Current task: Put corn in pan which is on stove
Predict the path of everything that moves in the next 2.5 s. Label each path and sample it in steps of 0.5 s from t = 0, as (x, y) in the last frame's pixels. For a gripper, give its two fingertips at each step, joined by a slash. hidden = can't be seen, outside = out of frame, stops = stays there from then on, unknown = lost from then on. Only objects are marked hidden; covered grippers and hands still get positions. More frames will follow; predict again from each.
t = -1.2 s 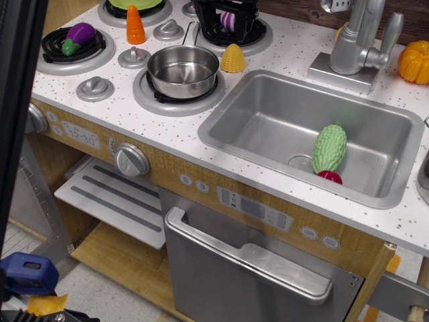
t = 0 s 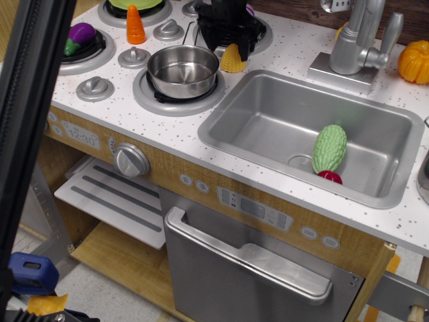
yellow toy corn: (233, 58) (234, 59) (235, 60) (227, 42) (217, 25) (199, 29)
black robot gripper: (210, 51)/(245, 59) (221, 55)/(245, 61) (223, 56)/(245, 62) (216, 38)/(239, 45) (206, 21)/(229, 28) (187, 24)/(210, 32)

